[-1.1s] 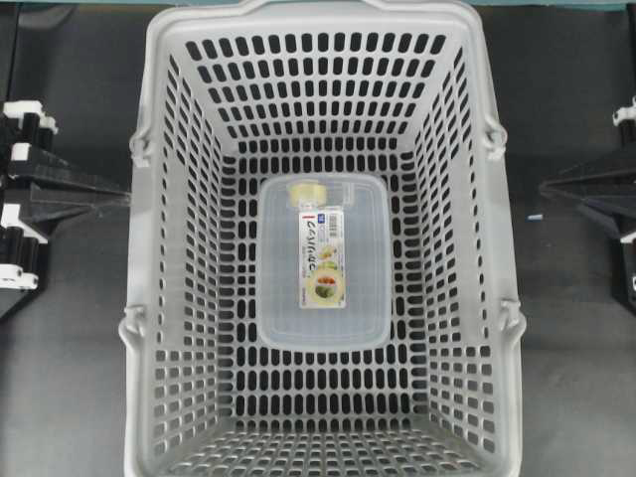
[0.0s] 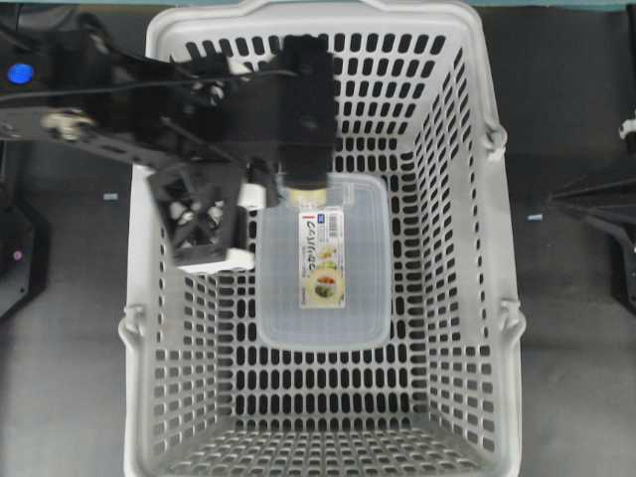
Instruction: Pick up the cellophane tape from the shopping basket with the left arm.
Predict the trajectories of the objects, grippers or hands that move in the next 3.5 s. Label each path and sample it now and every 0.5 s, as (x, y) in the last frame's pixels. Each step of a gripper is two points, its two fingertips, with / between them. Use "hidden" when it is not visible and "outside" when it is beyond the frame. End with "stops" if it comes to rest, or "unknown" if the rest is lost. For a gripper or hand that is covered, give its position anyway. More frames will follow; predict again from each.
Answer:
robot's left gripper: (272, 191)/(272, 199) (308, 246)/(307, 258) (337, 227)/(328, 303) (335, 246)/(326, 317) (331, 252)/(322, 321) (327, 268)/(321, 311) (331, 269)/(324, 310) (317, 235)/(310, 284)

